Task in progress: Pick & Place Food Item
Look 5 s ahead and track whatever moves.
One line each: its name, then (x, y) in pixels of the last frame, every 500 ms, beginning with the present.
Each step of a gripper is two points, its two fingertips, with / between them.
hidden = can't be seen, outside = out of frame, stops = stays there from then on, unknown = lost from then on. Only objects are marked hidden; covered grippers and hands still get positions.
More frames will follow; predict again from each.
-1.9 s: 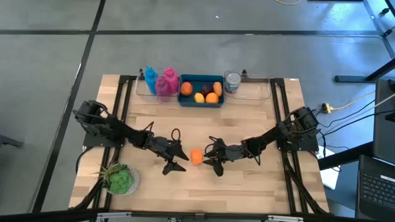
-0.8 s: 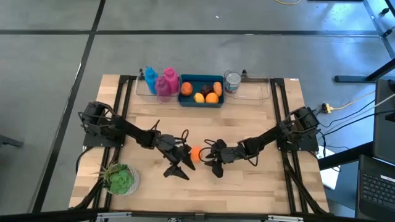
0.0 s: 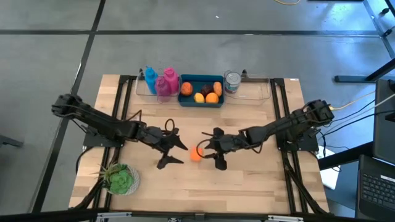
orange fruit: (196, 154) (196, 154) (196, 154) (196, 155) (196, 156) (196, 158) (196, 160) (196, 160) (203, 152) (212, 141) (220, 130)
robot's left gripper: (187, 152)/(183, 164) (185, 149)/(181, 162) (183, 147)/(180, 159) (180, 139)/(178, 152) (175, 136)/(172, 149) stops
robot's right gripper: (205, 157)/(205, 149) (210, 152)/(209, 143) (205, 149)/(204, 136) (204, 146)/(203, 133) (199, 150)/(197, 138) (197, 162)/(195, 150) (198, 165)/(196, 153) (198, 164)/(197, 155) (204, 160)/(202, 149) (212, 142)/(212, 130) (224, 126)/(227, 114)

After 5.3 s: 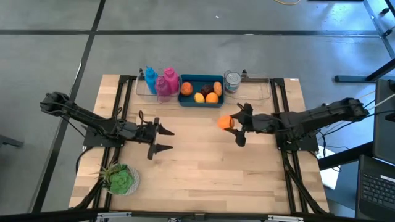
orange fruit: (225, 123) (221, 130) (210, 136) (204, 135) (200, 134) stops
robot's left gripper: (174, 136)/(172, 148) (175, 129)/(177, 139) (183, 126)/(184, 133) (189, 127)/(189, 132) (197, 133)/(197, 139) (198, 133)/(197, 139) (198, 132)/(197, 138) (198, 130)/(197, 137) (199, 129)/(197, 136) (203, 134)/(200, 141) (203, 136)/(200, 142)
robot's right gripper: (225, 128)/(229, 117) (222, 136)/(223, 125) (212, 142)/(212, 130) (202, 141)/(203, 128) (201, 140)/(201, 127) (201, 141)/(201, 128) (200, 140)/(201, 126) (200, 140)/(201, 126) (200, 139)/(200, 125) stops

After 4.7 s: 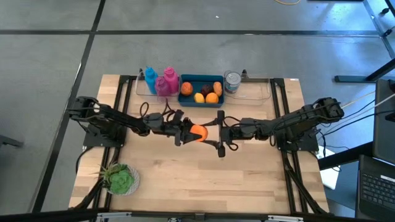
orange fruit: (199, 133) (199, 133) (199, 134) (197, 138) (190, 131) (179, 118) (170, 112) (174, 108) (184, 104) (188, 101) (189, 99)
robot's left gripper: (203, 135)/(200, 142) (203, 136)/(200, 142) (203, 135)/(200, 143) (203, 135)/(200, 144) (197, 129)/(195, 140) (182, 110)/(183, 122) (172, 106)/(173, 117) (171, 104)/(175, 113) (182, 99)/(188, 108) (190, 92)/(196, 102) (189, 88)/(195, 97)
robot's right gripper: (200, 137)/(200, 123) (200, 136)/(200, 123) (200, 139)/(200, 122) (204, 138)/(205, 119) (214, 132)/(217, 114) (220, 132)/(225, 116) (227, 132)/(232, 117) (231, 133)/(233, 118) (228, 136)/(230, 122) stops

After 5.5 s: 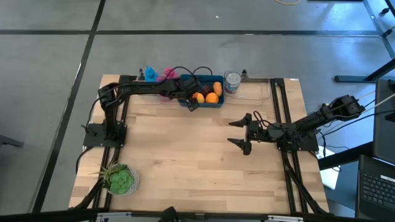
robot's left gripper: (188, 90)/(194, 99) (188, 90)/(193, 99) (188, 90)/(194, 100) (186, 90)/(193, 101) (191, 84)/(197, 95) (199, 88)/(205, 99) (205, 106)/(206, 111) (184, 109)/(184, 109) (156, 112)/(156, 112) (152, 118)/(152, 118) (154, 123)/(154, 123)
robot's right gripper: (227, 139)/(229, 124) (227, 138)/(229, 124) (227, 138)/(229, 124) (227, 138)/(229, 124) (227, 138)/(229, 124) (227, 135)/(229, 121) (228, 128)/(230, 118) (234, 114)/(234, 113) (256, 107)/(256, 107) (259, 115)/(259, 115) (250, 123)/(250, 123)

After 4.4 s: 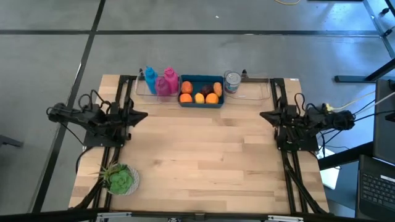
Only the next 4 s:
robot's left gripper: (152, 117)/(152, 117) (154, 122)/(154, 122) stops
robot's right gripper: (260, 113)/(260, 113) (251, 122)/(251, 122) (249, 127)/(249, 127) stops

